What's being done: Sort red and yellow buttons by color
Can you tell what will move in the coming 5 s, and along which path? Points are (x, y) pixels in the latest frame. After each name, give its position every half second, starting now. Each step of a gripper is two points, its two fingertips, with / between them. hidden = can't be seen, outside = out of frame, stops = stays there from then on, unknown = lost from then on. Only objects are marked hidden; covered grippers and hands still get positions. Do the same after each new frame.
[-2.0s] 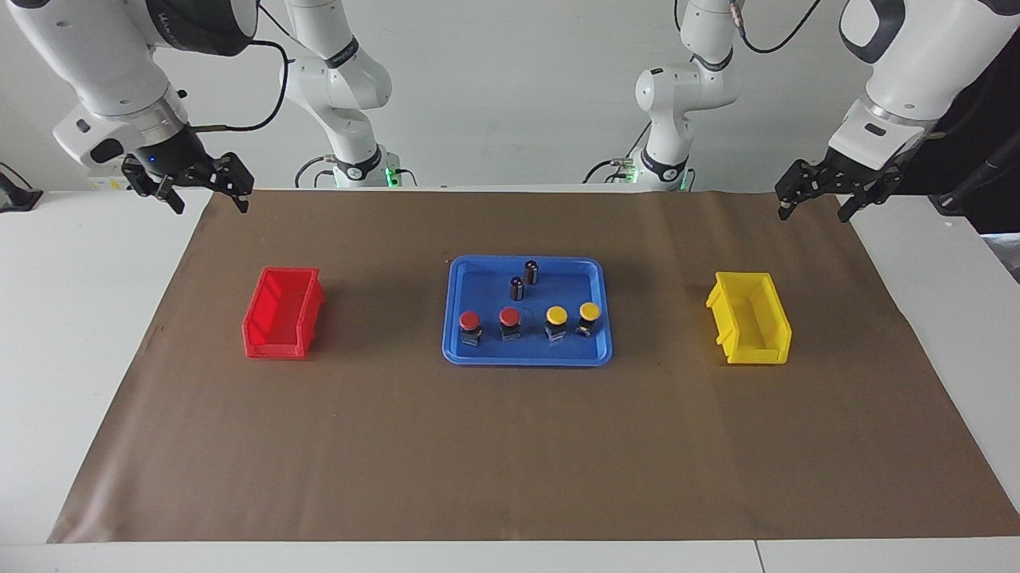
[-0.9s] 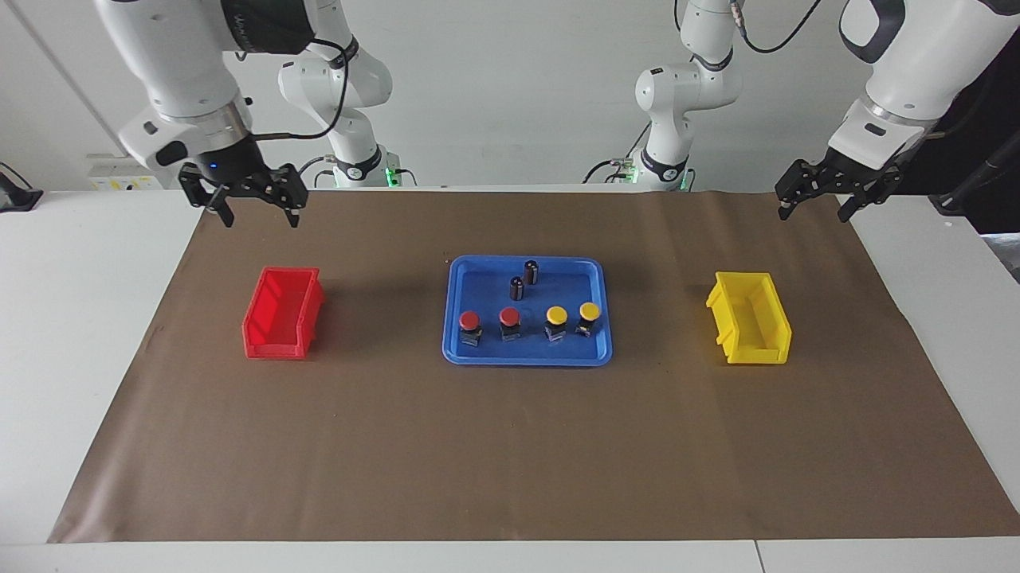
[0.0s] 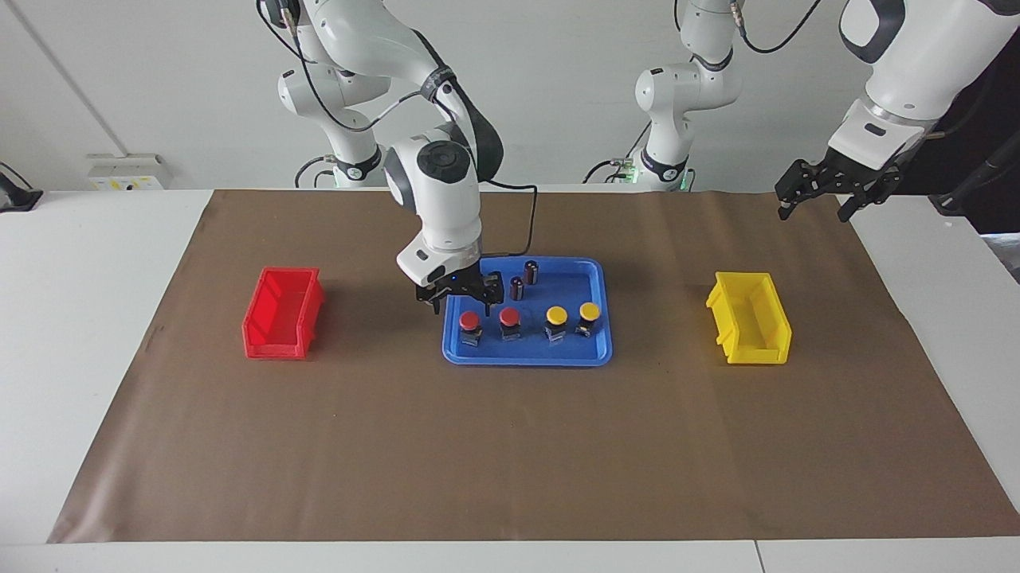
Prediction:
red push button: (470, 328) (470, 328) (470, 328) (427, 312) (334, 282) (276, 267) (279, 280) (282, 290) stops
robot's left gripper: (786, 216)/(842, 216) (786, 216)/(842, 216) (793, 218)/(847, 213) (790, 217)/(843, 211) (710, 258)/(761, 254) (595, 308)/(640, 301) (582, 319)/(618, 312) (574, 317)/(610, 310) (577, 318)/(600, 313) (579, 320)/(597, 316) (581, 311)/(599, 307)
robot's right gripper: (439, 312)/(485, 313) (447, 317)/(485, 318) (452, 324)/(483, 325) (443, 317)/(465, 318) (308, 267)/(331, 266) (259, 265)/(281, 263) (268, 280)/(288, 277) (270, 289)/(290, 286) (277, 290)/(297, 287) (277, 290)/(297, 287) (266, 288)/(297, 284)

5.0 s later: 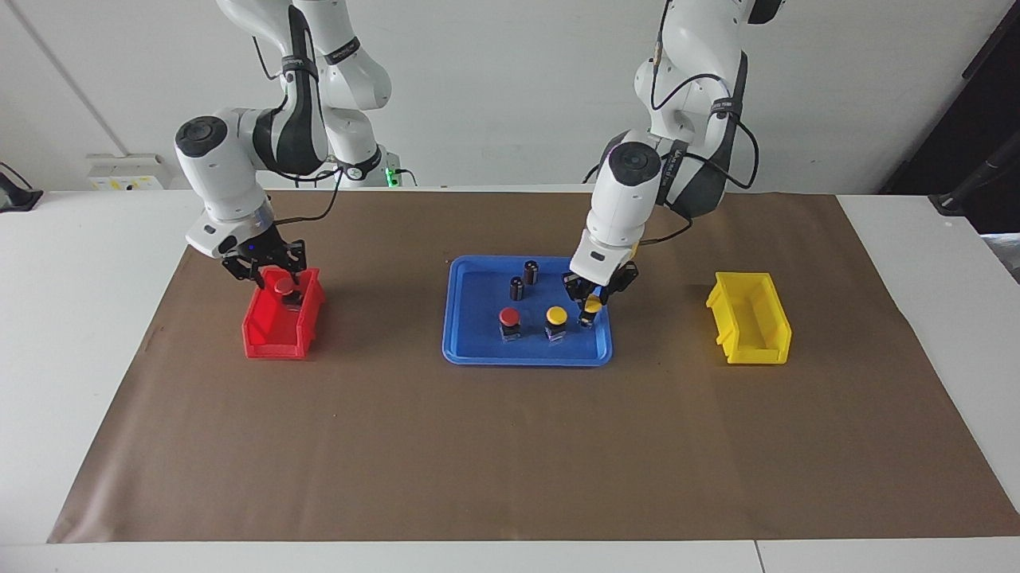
red push button: (510, 323) (510, 323) (510, 323) (510, 323) (510, 323) (503, 321) (414, 310) (294, 299) (277, 311) stops
yellow push button: (590, 310) (678, 291) (762, 284) (754, 295) (748, 300) stops
robot's left gripper: (581, 310)/(600, 306) (662, 288)/(683, 284) (763, 274)/(784, 273) (752, 285)/(772, 284) (741, 294)/(760, 293) (742, 292)/(766, 290) (769, 250)/(817, 245) (734, 257)/(784, 251) (580, 313)/(624, 304) (535, 325)/(574, 314) (546, 325)/(567, 318)
robot's right gripper: (265, 288)/(296, 283) (311, 283)/(353, 279) (475, 313)/(515, 314) (493, 327)/(529, 328) (494, 325)/(526, 326) (498, 325)/(517, 326) (399, 311)/(422, 311) (275, 299)/(298, 297) (264, 312)/(286, 308) (263, 317)/(284, 314) (267, 321)/(288, 318)

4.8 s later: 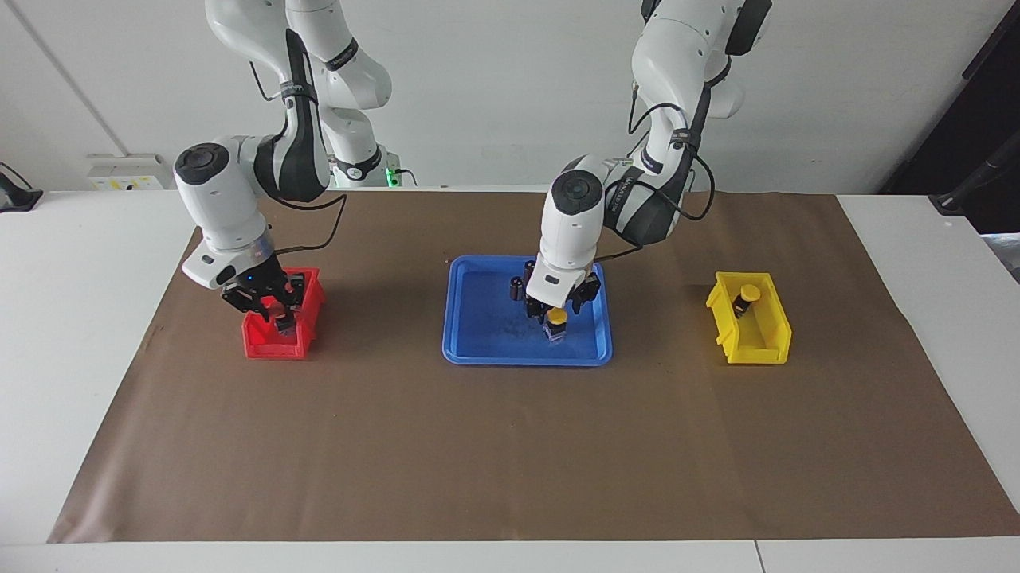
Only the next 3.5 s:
yellow push button: (556, 323) (558, 323) (647, 312) (719, 320) (765, 326) (759, 329) stops
robot's left gripper: (540, 326)/(572, 316) (549, 325)/(566, 319) (627, 311)/(647, 304) (766, 305)/(787, 303) (763, 318)/(784, 316) (756, 322)/(775, 321) (753, 324)/(777, 323) (756, 323)/(785, 320)
robot's right gripper: (268, 320)/(289, 317) (271, 320)/(292, 317) (271, 321)/(293, 318) (248, 302)/(283, 297) (220, 229)/(278, 225) (190, 203)/(249, 202) (178, 200)/(237, 201) (189, 202)/(248, 202)

